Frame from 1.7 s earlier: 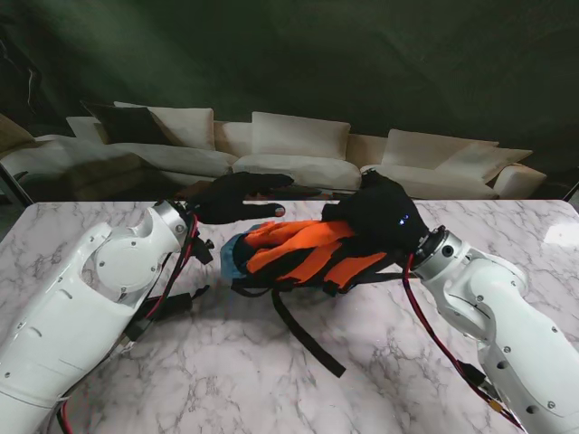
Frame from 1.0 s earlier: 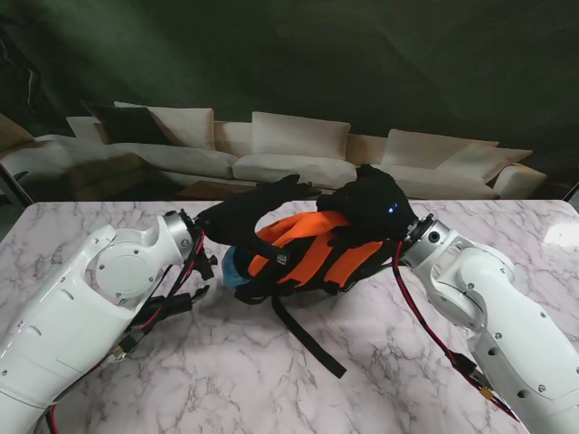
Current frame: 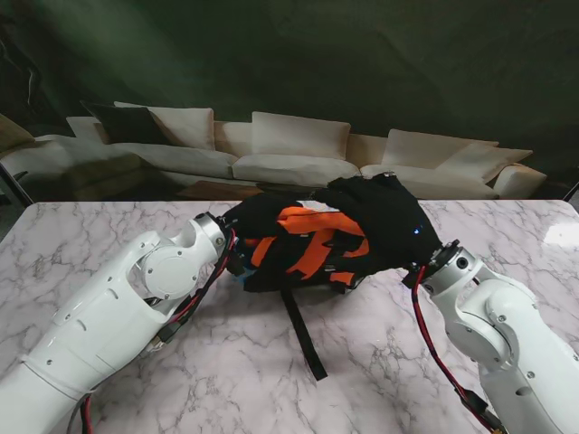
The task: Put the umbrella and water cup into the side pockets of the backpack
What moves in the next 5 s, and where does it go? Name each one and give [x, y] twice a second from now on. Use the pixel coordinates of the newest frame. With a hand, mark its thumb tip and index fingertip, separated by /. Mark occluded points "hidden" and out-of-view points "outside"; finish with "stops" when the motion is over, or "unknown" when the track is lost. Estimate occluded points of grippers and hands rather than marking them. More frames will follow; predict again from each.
orange and black backpack: [312, 250] [313, 252] [315, 259] [320, 276] [321, 287] stops
left robot hand: [288, 239]/[303, 206] [285, 239]/[301, 209] [283, 240]/[301, 213] [280, 247]/[298, 221] [260, 261]/[275, 233] [245, 274]/[253, 255] [252, 284]/[252, 269] [264, 284]/[265, 258] [257, 274]/[260, 255] [250, 268]/[252, 260] [261, 279]/[259, 267]
right robot hand: [326, 268]/[313, 195] [324, 255]/[323, 203] [323, 249]/[330, 211] [324, 253]/[331, 221] [324, 256]/[330, 223] [323, 255]/[329, 223] stops

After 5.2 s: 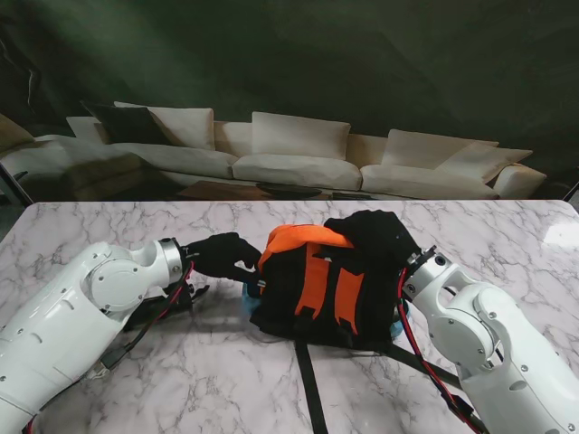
black folded umbrella: [129, 315] [129, 315] [129, 315] [129, 315] [129, 315] [129, 315] [129, 315] [129, 315] [129, 315] [130, 311] [126, 297]
left robot hand: [264, 284]/[263, 264] [258, 296]/[258, 280] [260, 294]/[259, 279] [229, 269]/[243, 251] [174, 296]/[190, 241] [146, 307]/[158, 256] [118, 319]/[125, 272] [111, 334]/[111, 287] [115, 334]/[117, 300] [118, 327]/[118, 304] [111, 318]/[110, 292]

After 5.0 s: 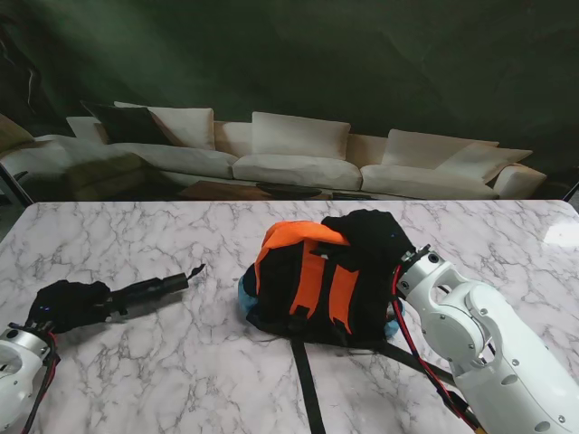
black folded umbrella: [126, 297] [119, 259] [119, 206] [189, 187] [236, 208] [262, 219] [268, 227] [277, 222] [284, 233] [283, 249] [283, 255]
left robot hand: [111, 318]/[110, 292] [101, 282]/[98, 254] [114, 231]/[100, 199] [181, 217]/[170, 181] [225, 240]/[217, 208] [252, 255]/[245, 223] [262, 264]/[256, 229] [268, 259]/[267, 225] [274, 268]/[277, 231] [278, 282]/[279, 244] [280, 285]/[278, 247]

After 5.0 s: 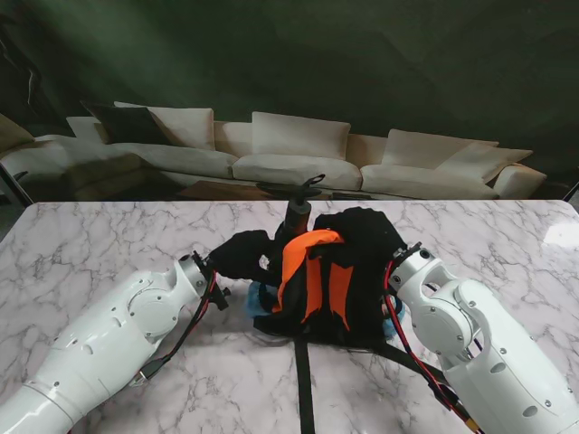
orange and black backpack: [325, 288] [324, 286] [323, 284] [320, 280] stops
black folded umbrella: [283, 255] [257, 265] [257, 269] [256, 262] [259, 263] [263, 259] [262, 259] [260, 259] [259, 259] stops
left robot hand: [280, 285]/[278, 247] [263, 294]/[256, 247] [259, 295]/[255, 259] [249, 289]/[253, 241] [246, 268]/[256, 222] [263, 265]/[268, 231] [251, 255]/[254, 227] [238, 246]/[241, 223] [226, 236]/[227, 219] [225, 235]/[226, 218] [221, 231]/[222, 213]
right robot hand: [310, 253]/[314, 224] [309, 250]/[316, 221] [308, 250]/[313, 220] [308, 249]/[312, 219] [308, 249]/[313, 219] [308, 249]/[314, 218] [308, 246]/[315, 216] [308, 243]/[316, 213] [308, 240]/[317, 211] [315, 222]/[307, 172] [376, 201]/[373, 158]

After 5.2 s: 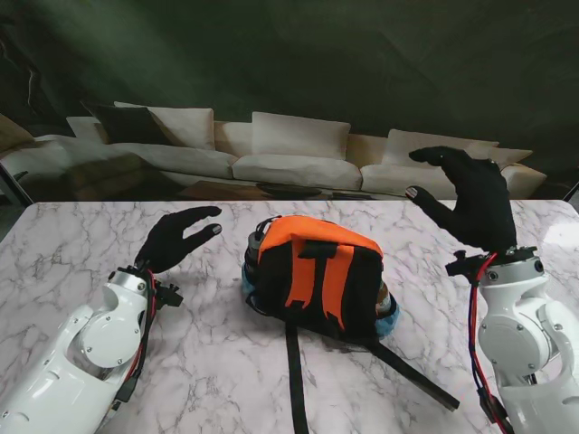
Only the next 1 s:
right robot hand: [407, 191]/[409, 155] [390, 222]/[394, 195] [380, 240]/[384, 219]

